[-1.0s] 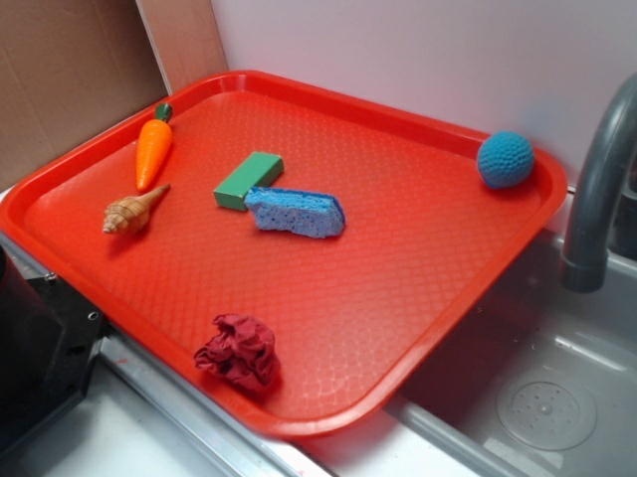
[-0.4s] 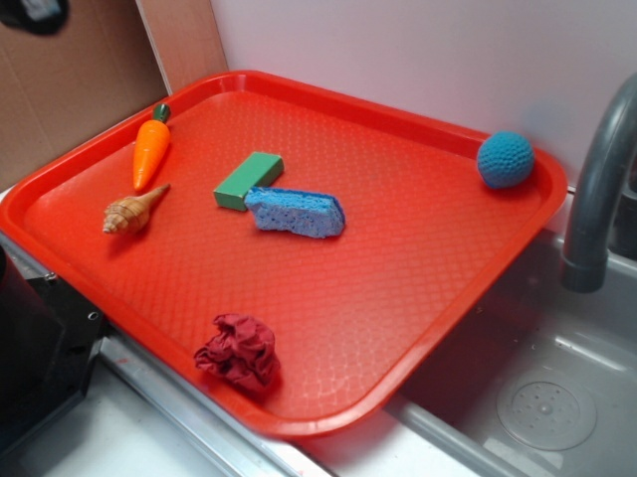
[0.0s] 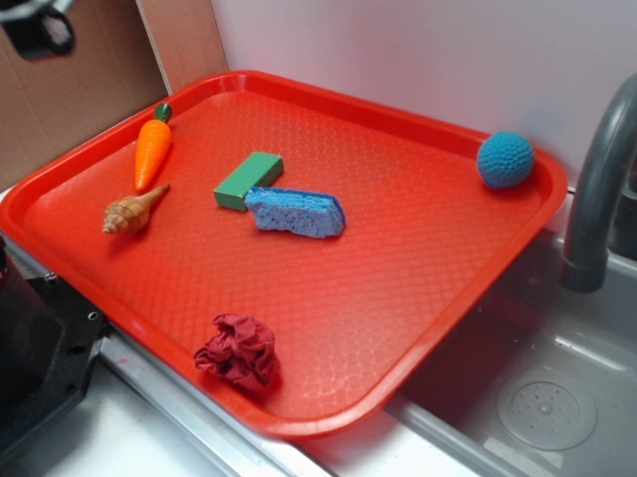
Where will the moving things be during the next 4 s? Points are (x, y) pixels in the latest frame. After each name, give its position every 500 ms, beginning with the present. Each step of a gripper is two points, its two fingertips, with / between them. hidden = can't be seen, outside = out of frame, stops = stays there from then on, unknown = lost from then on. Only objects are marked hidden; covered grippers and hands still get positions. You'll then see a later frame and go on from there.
orange toy carrot: (152, 147) (152, 147) (152, 147) (152, 147) (159, 144) (165, 142) (166, 138) (119, 80) (72, 22)
robot's right gripper: outside/(63, 58) (31, 102)/(97, 97) (31, 102)/(98, 97) (102, 131)/(164, 127) (142, 161)/(201, 160) (156, 164)/(197, 165) (155, 165)/(196, 167) (113, 113)/(155, 122) (100, 29)/(140, 34)

